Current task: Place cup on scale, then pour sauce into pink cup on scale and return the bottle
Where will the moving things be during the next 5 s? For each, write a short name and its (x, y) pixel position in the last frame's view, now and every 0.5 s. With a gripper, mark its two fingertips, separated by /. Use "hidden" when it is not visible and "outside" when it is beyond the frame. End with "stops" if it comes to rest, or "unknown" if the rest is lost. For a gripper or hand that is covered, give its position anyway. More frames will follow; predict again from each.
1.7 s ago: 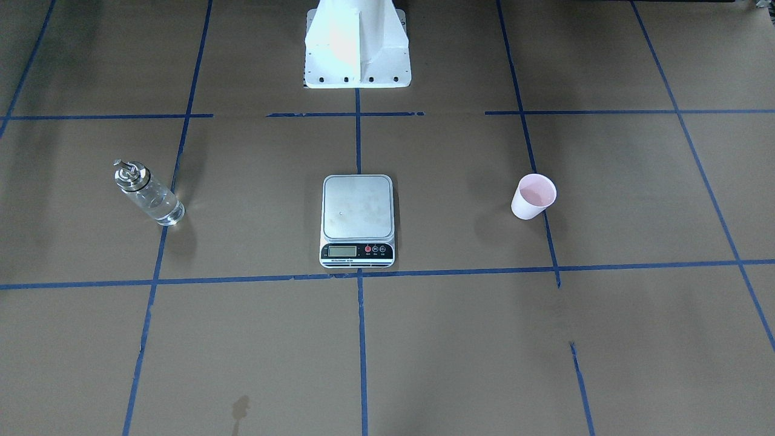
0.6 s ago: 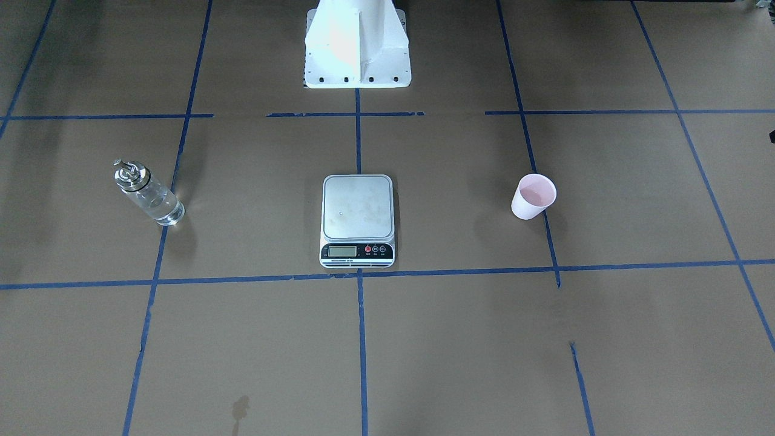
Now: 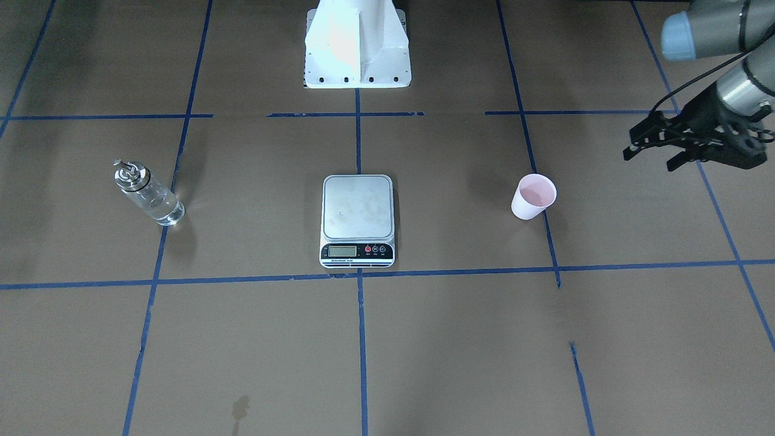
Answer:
pink cup: (533, 196) (533, 196) (533, 196) (531, 195) (528, 194) (511, 194) (451, 196) (391, 199) (358, 199) stops
robot's left gripper: (669, 167)/(629, 156) (596, 183)/(555, 176) (582, 195)/(542, 189) (569, 198)/(534, 192) (543, 196)/(541, 196) (506, 196)/(505, 196) (408, 202)/(406, 202) (381, 200)/(379, 200) (377, 195)/(375, 195) (387, 190)/(360, 190) (411, 162)/(376, 157)

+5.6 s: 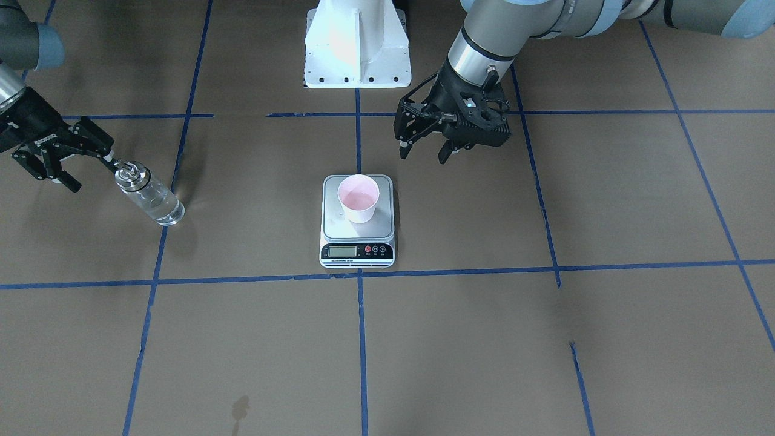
robot's left gripper: (439, 160)/(403, 155) (444, 164)/(408, 159) (446, 165)/(410, 160) (450, 167)/(414, 162) (454, 167)/(416, 163) (455, 168)/(416, 163) (458, 168)/(416, 163) (470, 172)/(425, 167) (537, 192)/(489, 188) (578, 201)/(529, 196) (580, 202)/(530, 197)
robot's right gripper: (118, 173)/(79, 190) (162, 139)/(127, 158) (173, 145)/(136, 161) (188, 152)/(148, 164) (181, 159)/(138, 167) (173, 163)/(129, 169) (179, 167)/(135, 172) (186, 176)/(142, 181) (182, 179)/(137, 183) (182, 184)/(138, 187) (185, 194)/(141, 197)

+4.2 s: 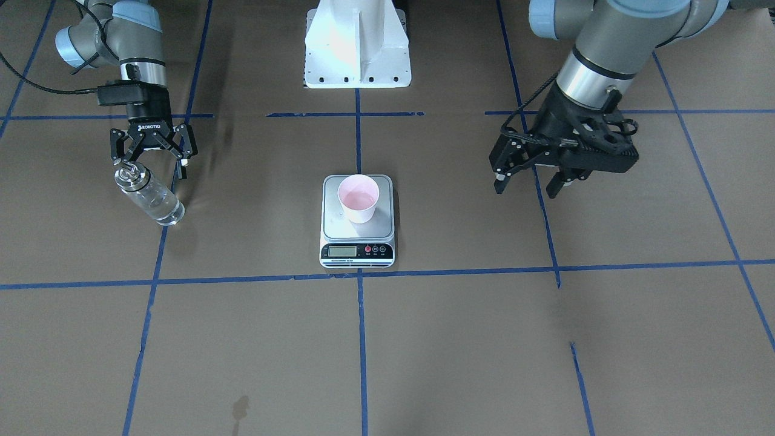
clear glass bottle with metal spout: (150, 194) (150, 194) (150, 194) (151, 193) (154, 193) (158, 188) (176, 183) (210, 185) (244, 186) (269, 189) (278, 196)
robot's left gripper: (564, 198)/(515, 193) (579, 202)/(530, 196) (580, 201)/(530, 196) (579, 200)/(530, 194) (580, 198)/(530, 193) (582, 192)/(532, 186) (638, 194)/(585, 187) (662, 194)/(607, 187) (667, 191)/(612, 185) (700, 191)/(642, 183) (731, 186)/(671, 176)
robot's right gripper: (182, 181)/(137, 184) (181, 188)/(137, 191) (185, 199)/(141, 201) (181, 203)/(137, 205) (178, 208)/(141, 209) (180, 205)/(147, 208) (205, 202)/(169, 204) (254, 199)/(219, 202) (278, 203)/(242, 205) (281, 206)/(247, 206) (279, 208)/(251, 206)

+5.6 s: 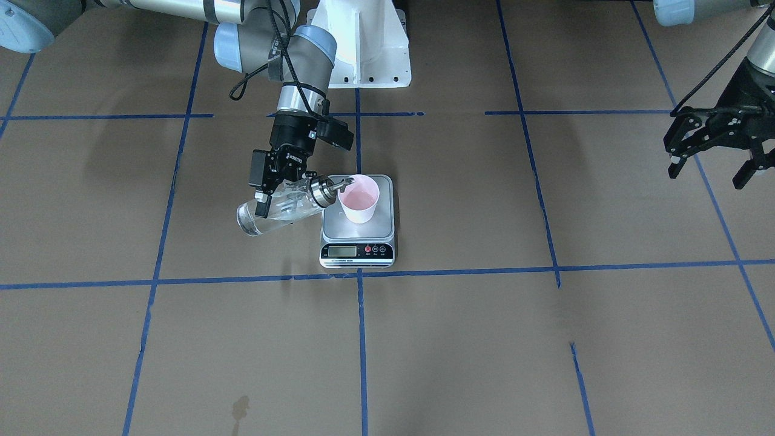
clear glass bottle with metal spout: (288, 205) (285, 205) (283, 205) (280, 205) (279, 205) (277, 205) stops
robot's right gripper: (285, 222)/(263, 217) (280, 222)/(261, 216) (271, 222)/(257, 215) (268, 222)/(258, 214) (264, 223)/(258, 214) stops

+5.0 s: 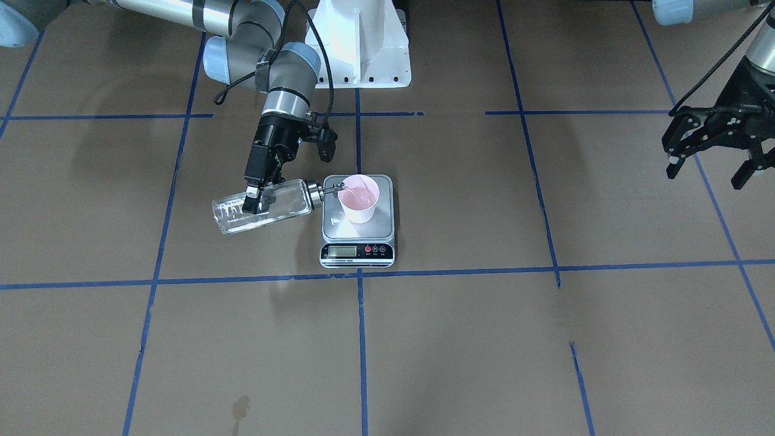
clear glass bottle with metal spout: (271, 205) (275, 199) (279, 193) (269, 192) (244, 196) (219, 200) (204, 204) (190, 207) (172, 208) (155, 210) (153, 211)
robot's left gripper: (732, 185)/(672, 176) (732, 185)/(672, 175) (732, 184)/(671, 175) (732, 184)/(672, 175) (733, 185)/(672, 175) (733, 183)/(671, 173) (733, 179)/(671, 169) (733, 174)/(671, 164) (733, 169)/(670, 159) stops
robot's right gripper: (258, 223)/(250, 213) (258, 224)/(244, 215) (274, 213)/(253, 208) (280, 206)/(251, 206) (261, 210)/(227, 212) (233, 215)/(198, 217) (224, 223)/(188, 225) (207, 220)/(172, 224) (187, 220)/(154, 223) (180, 227)/(147, 229) (178, 229)/(145, 230)

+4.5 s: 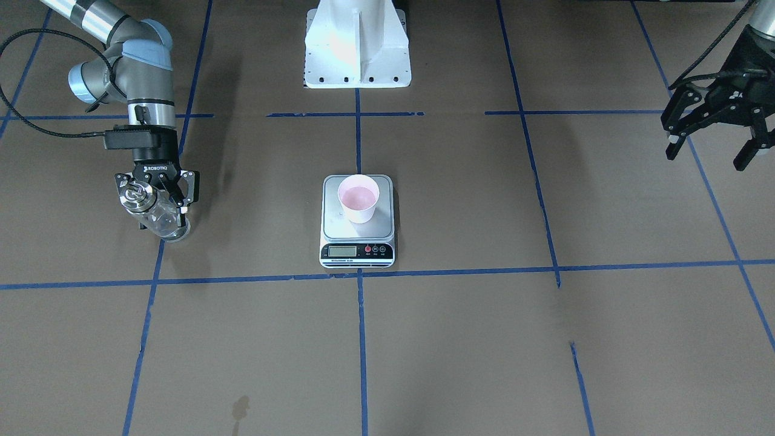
robot's right gripper: (180, 227)/(147, 228) (178, 229)/(145, 230) (176, 229)/(144, 230) (175, 229)/(143, 230) (176, 229)/(143, 230) (183, 224)/(137, 225) (174, 213)/(129, 217) (176, 202)/(133, 208) (186, 192)/(143, 199) (170, 171)/(127, 178) (145, 153)/(104, 162)

